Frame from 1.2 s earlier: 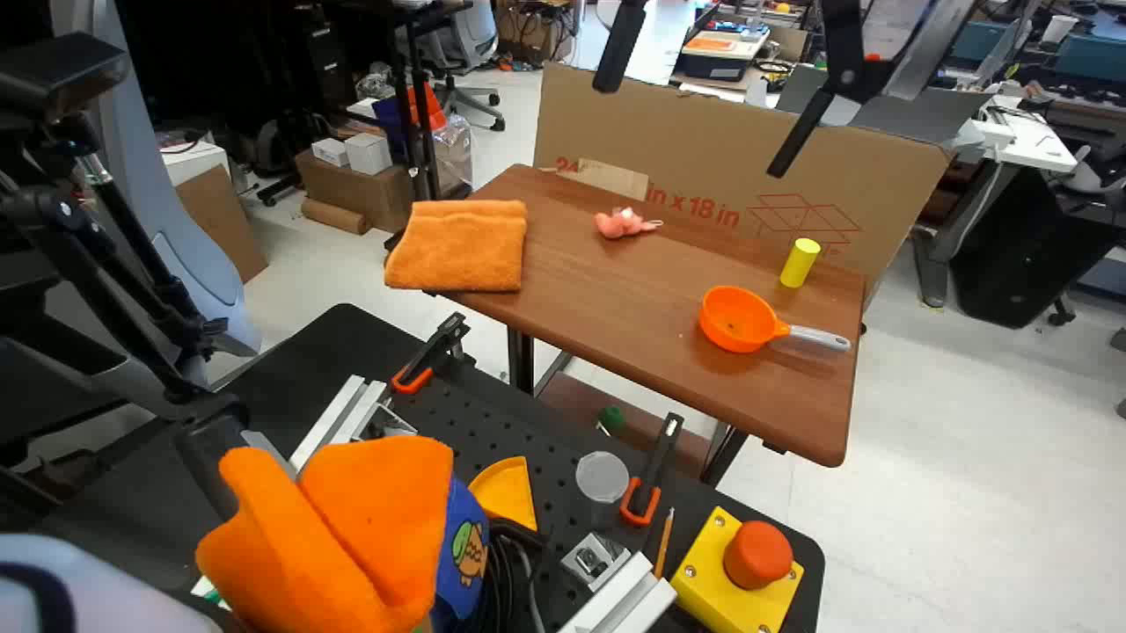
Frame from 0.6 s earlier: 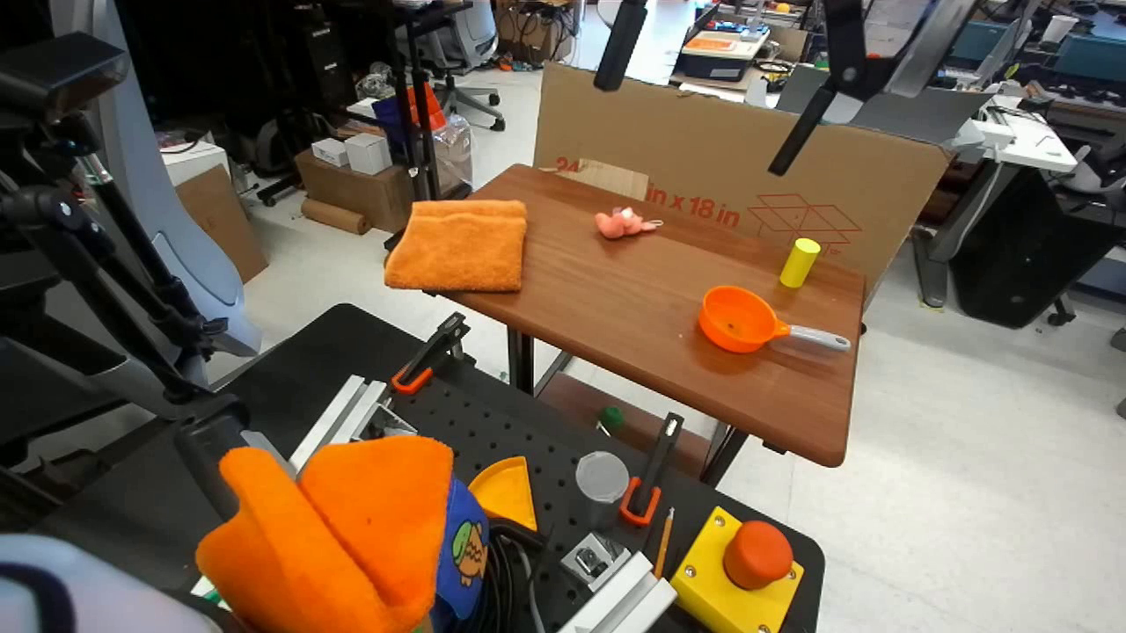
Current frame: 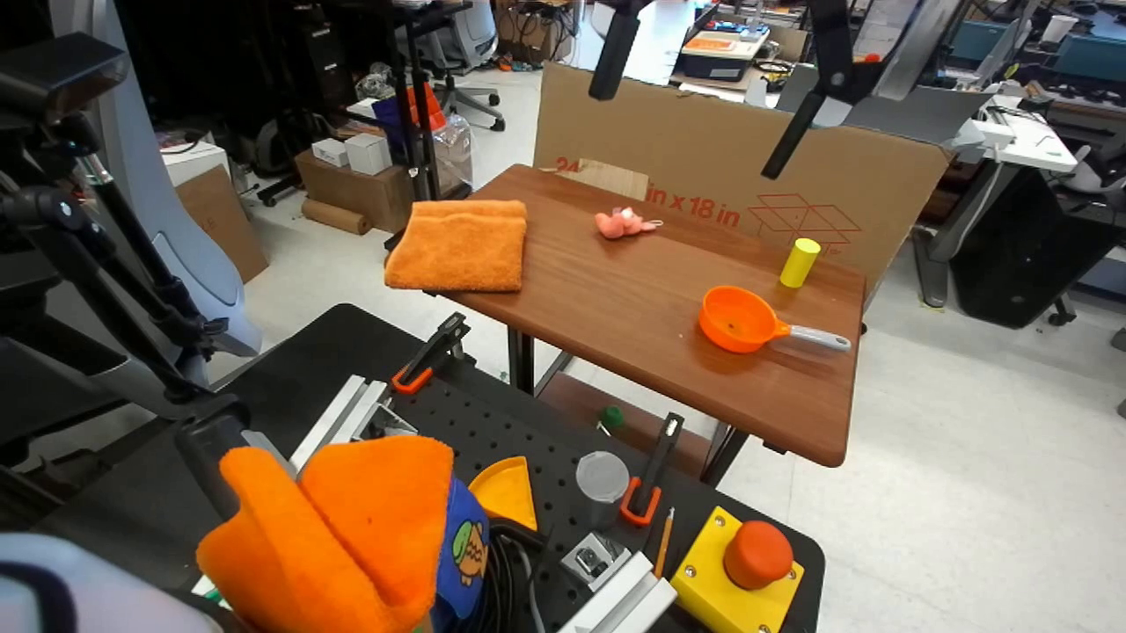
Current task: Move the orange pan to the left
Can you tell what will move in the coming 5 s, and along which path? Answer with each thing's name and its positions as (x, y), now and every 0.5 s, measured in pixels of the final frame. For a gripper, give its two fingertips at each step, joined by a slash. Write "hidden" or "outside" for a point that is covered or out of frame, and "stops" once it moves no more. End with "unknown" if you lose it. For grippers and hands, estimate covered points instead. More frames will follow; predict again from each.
orange pan with gray handle: (757, 322) (757, 322) (757, 322) (757, 322) (757, 322) (757, 322) (755, 322) (759, 316) (706, 319) (684, 326) (679, 334)
gripper: (761, 173)/(607, 103) (720, 186)/(597, 167) (739, 204)/(635, 192) (773, 216)/(683, 206) (764, 248)/(685, 237) (740, 297)/(674, 283) (716, 319)/(678, 307) (711, 309)/(700, 305) (665, 321)/(653, 318) (619, 334)/(607, 332) (636, 334)/(611, 331)

